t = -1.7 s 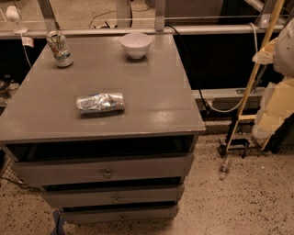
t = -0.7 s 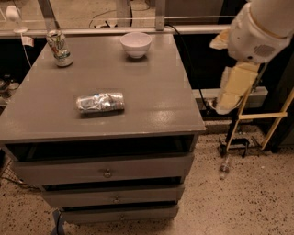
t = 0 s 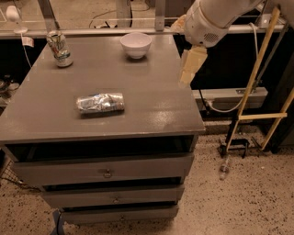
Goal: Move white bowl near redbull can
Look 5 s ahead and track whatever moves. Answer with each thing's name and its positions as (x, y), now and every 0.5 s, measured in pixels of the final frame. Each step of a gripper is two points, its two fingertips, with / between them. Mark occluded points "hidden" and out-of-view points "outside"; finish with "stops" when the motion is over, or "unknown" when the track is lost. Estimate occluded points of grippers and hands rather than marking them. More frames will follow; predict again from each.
robot gripper: (182, 86)/(170, 30) (179, 80)/(166, 26) (175, 74)/(162, 23) (171, 69)/(158, 21) (165, 68)/(156, 22) (157, 68)/(152, 23) (148, 68)/(145, 25) (141, 69)/(138, 27) (135, 72)/(133, 30) (136, 74)/(137, 33) (135, 71)/(137, 40)

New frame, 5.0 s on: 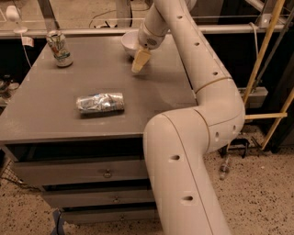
white bowl: (137, 44) (138, 45) (135, 46) (131, 48) (127, 49) (131, 57) (134, 64) (137, 69) (136, 71) (134, 74) (132, 78)
robot gripper: (135, 71)/(137, 40) (136, 62)/(137, 48) (135, 58)/(135, 50) (133, 57)/(132, 50) (130, 56)/(130, 49) (135, 64)/(133, 58) (139, 73)/(137, 66) (142, 78)/(140, 72) (140, 80)/(139, 73) (139, 82)/(137, 75) (139, 85)/(136, 78)

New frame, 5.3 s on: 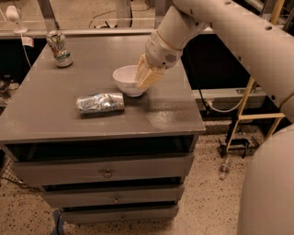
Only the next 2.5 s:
robot gripper: (139, 88)/(136, 80) (138, 89)/(135, 81) (137, 90)/(134, 82) (145, 104)/(129, 67) (153, 104)/(133, 57) (157, 101)/(139, 52)

